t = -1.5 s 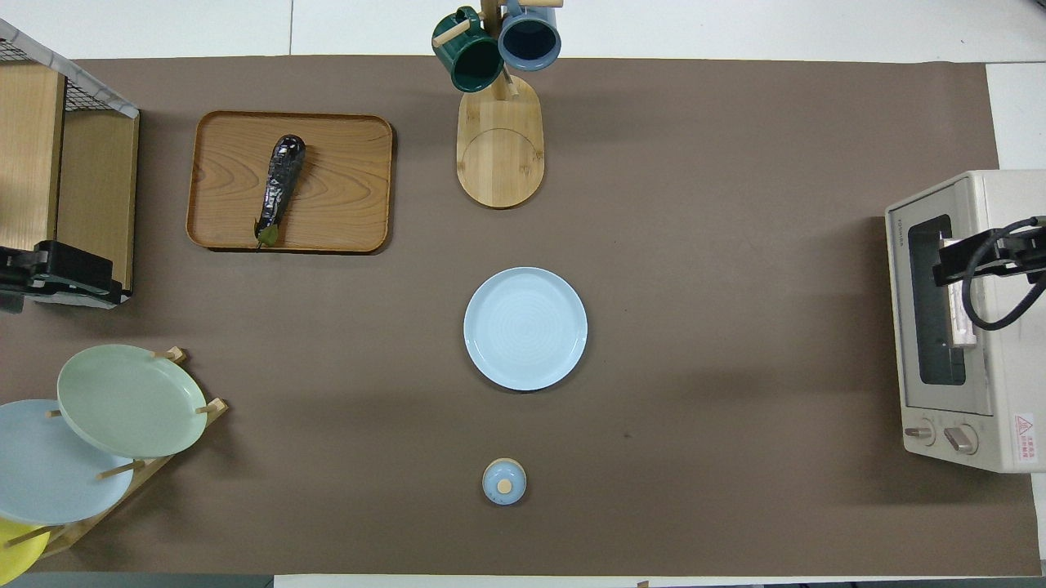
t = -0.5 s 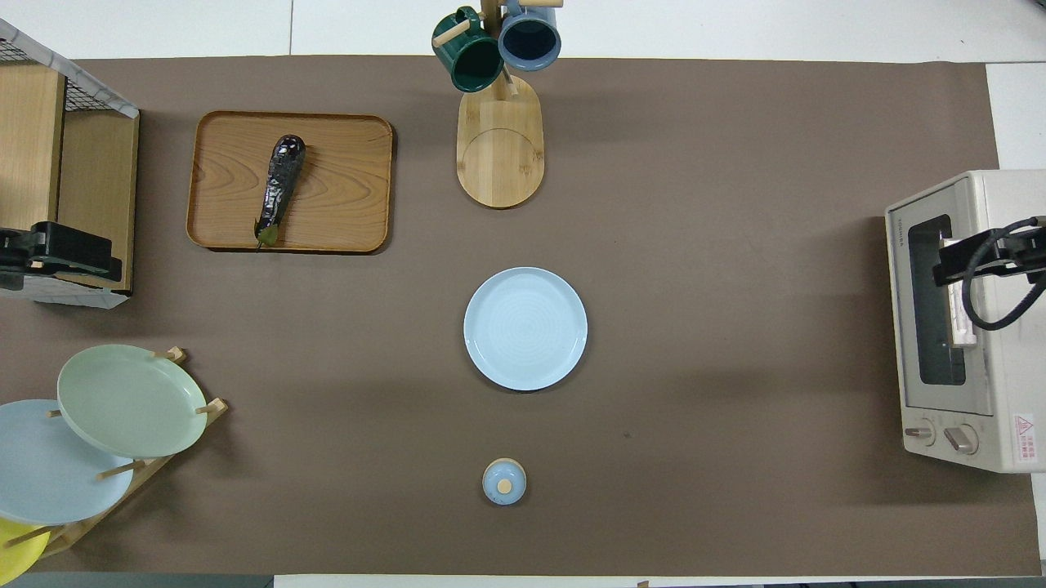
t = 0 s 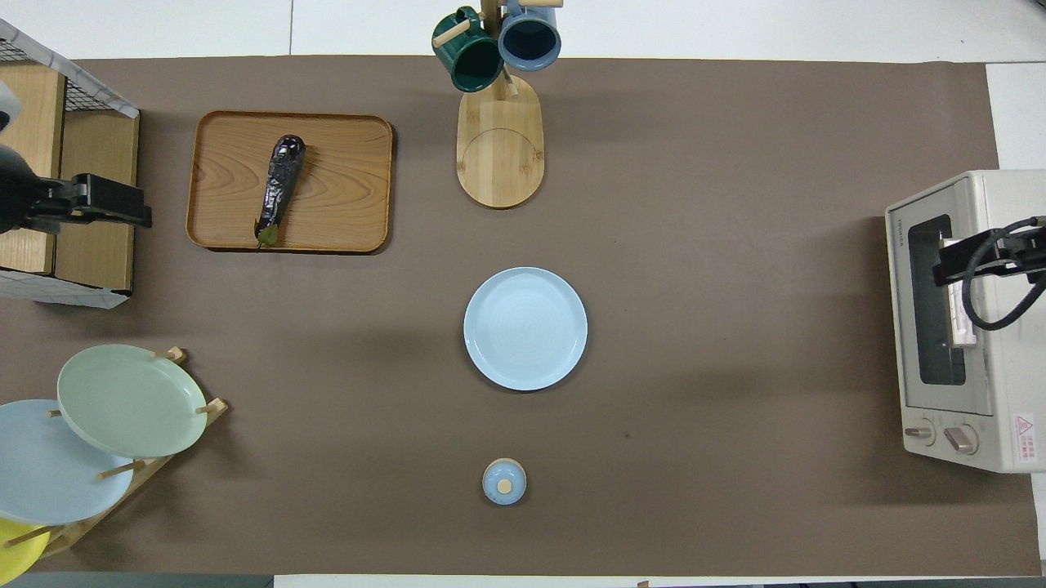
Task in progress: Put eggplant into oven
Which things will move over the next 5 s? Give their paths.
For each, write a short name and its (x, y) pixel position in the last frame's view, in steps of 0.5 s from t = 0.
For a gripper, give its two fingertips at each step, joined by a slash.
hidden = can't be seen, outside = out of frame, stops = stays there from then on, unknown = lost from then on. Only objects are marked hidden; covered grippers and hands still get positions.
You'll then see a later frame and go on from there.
oven door with glass window: (940, 297) (940, 297) (940, 297) (940, 297) (940, 297) (940, 297) (940, 297) (940, 297) (940, 297) (926, 297) (878, 302)
robot's left gripper: (140, 214)/(54, 220) (233, 187)/(166, 190) (289, 175)/(232, 172) (293, 170)/(238, 163) (293, 170)/(238, 162) (294, 171)/(239, 163) (297, 177)/(244, 167) (298, 178)/(245, 166) (312, 179)/(265, 164) stops
robot's right gripper: (1028, 274)/(942, 276) (1028, 274)/(942, 276) (1028, 274)/(942, 276) (1028, 274)/(942, 276) (1019, 271)/(938, 273) (948, 282)/(936, 282) (945, 290)/(944, 290) (961, 305)/(961, 305) (971, 306)/(970, 306) (920, 301)/(919, 301) (816, 294)/(815, 294)

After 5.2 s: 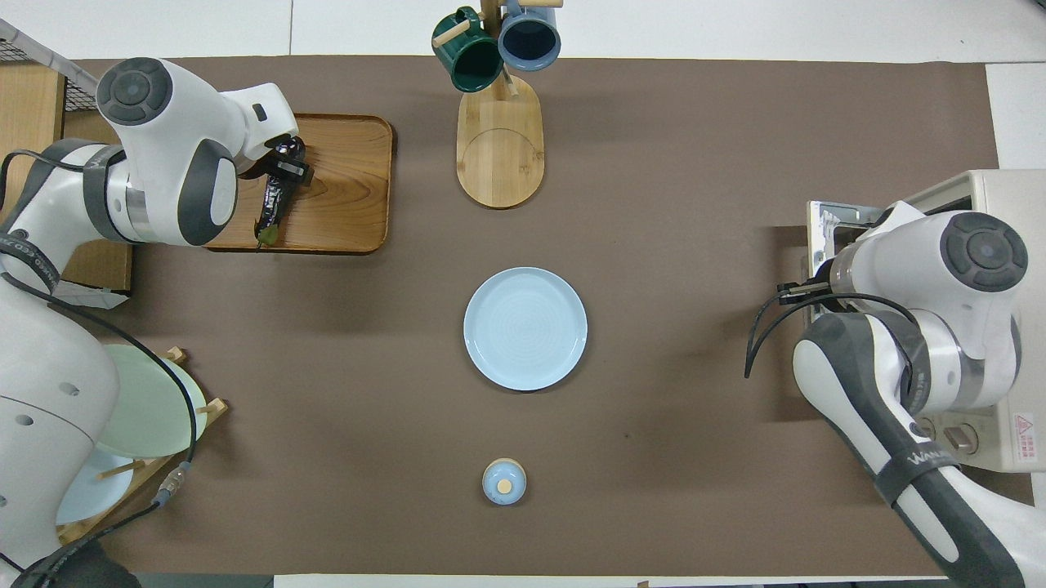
dark purple eggplant: (279, 189) (284, 202) (289, 215) (321, 242) (464, 332) (522, 362) (521, 346) (520, 332) stops
robot's left gripper: (302, 174)/(265, 161) (293, 169)/(271, 162) (281, 165)/(256, 159) (326, 206)/(297, 203) (502, 304)/(473, 305) (533, 328)/(508, 328) (533, 318)/(508, 319) (526, 292)/(480, 296) (463, 225)/(396, 238) (348, 191)/(277, 204) (211, 206)/(134, 208)
robot's right gripper: (796, 295)/(796, 295) (779, 289)/(778, 289) (776, 277)/(765, 278) (795, 277)/(750, 278) (808, 252)/(749, 257) (801, 251)/(742, 256) (801, 252)/(743, 256) (799, 249)/(740, 255) (721, 253)/(658, 260) (587, 290)/(525, 295) (458, 309)/(401, 311)

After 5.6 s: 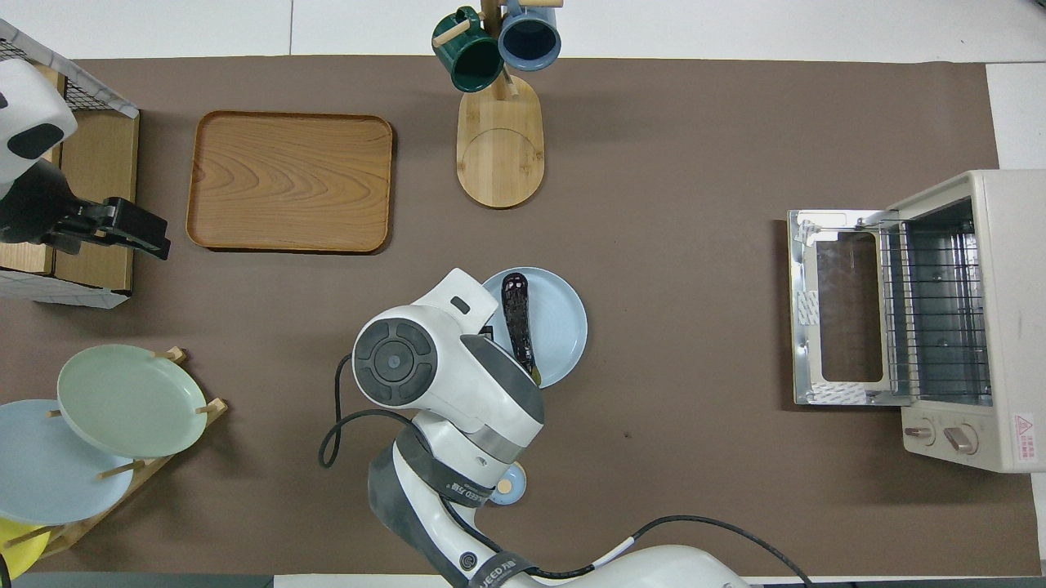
dark purple eggplant: (520, 332) (520, 332) (520, 332) (520, 332) (520, 332) (521, 333) (555, 316) (642, 283) hidden hidden hidden
light blue plate: (525, 328) (525, 328) (525, 328) (525, 328) (525, 328) (525, 331) (555, 318) (642, 290) hidden hidden hidden
robot's left gripper: (159, 246)/(76, 242) (145, 269)/(59, 266) (139, 276)/(51, 274) (118, 287)/(25, 287) (118, 284)/(23, 285) (123, 275)/(28, 276) stops
robot's right gripper: (459, 333)/(431, 334) (469, 338)/(433, 346) (473, 339)/(441, 349) (479, 346)/(449, 355) (478, 350)/(457, 357) (477, 353)/(463, 358) (481, 349)/(479, 350) (607, 297)/(605, 298) (755, 287)/(753, 287) (844, 306)/(842, 307) (860, 312)/(858, 313)

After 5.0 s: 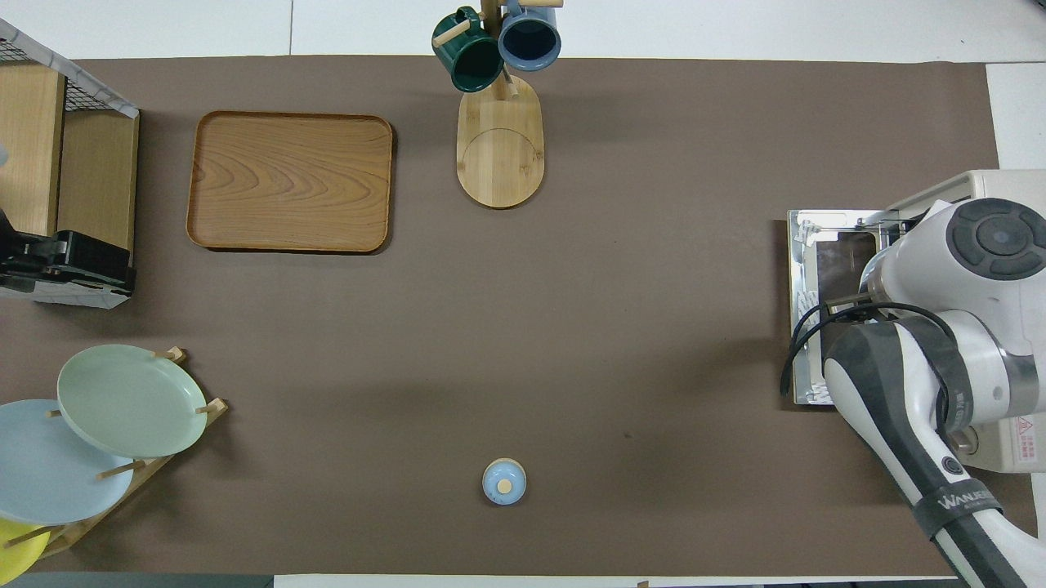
light blue plate: hidden (936, 304) hidden (935, 309) (935, 309) hidden hidden hidden hidden (971, 309) (971, 309)
oven door with glass window: (850, 307) (850, 307) (850, 307) (850, 307) (850, 307) (861, 305) (876, 302) (898, 299) (940, 297) stops
robot's right gripper: (860, 312)/(858, 313) (883, 320)/(869, 323) (884, 312)/(854, 320) (784, 295)/(783, 295) (756, 305)/(755, 305) (769, 307)/(768, 307) (789, 302)/(788, 302) (875, 293)/(875, 294) (957, 300)/(957, 301) (982, 276)/(965, 278) (1011, 275)/(929, 286)

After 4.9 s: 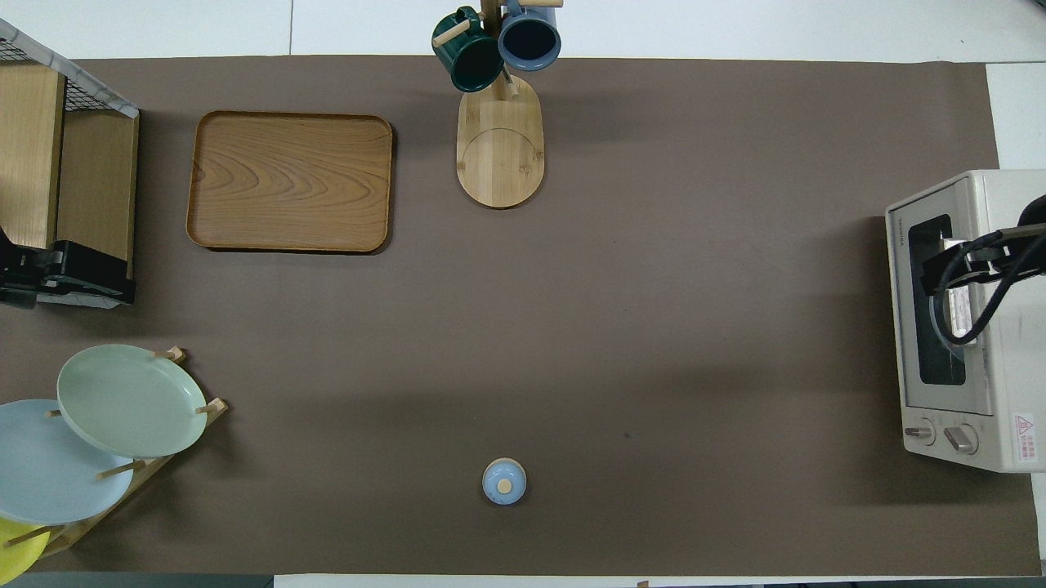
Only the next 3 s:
robot's right gripper: (1001, 275)/(931, 285) (1021, 274)/(934, 284) (1023, 274)/(935, 282) (1015, 264)/(923, 269) (1019, 259)/(925, 264) (1020, 259)/(926, 263) (1009, 259)/(917, 262)

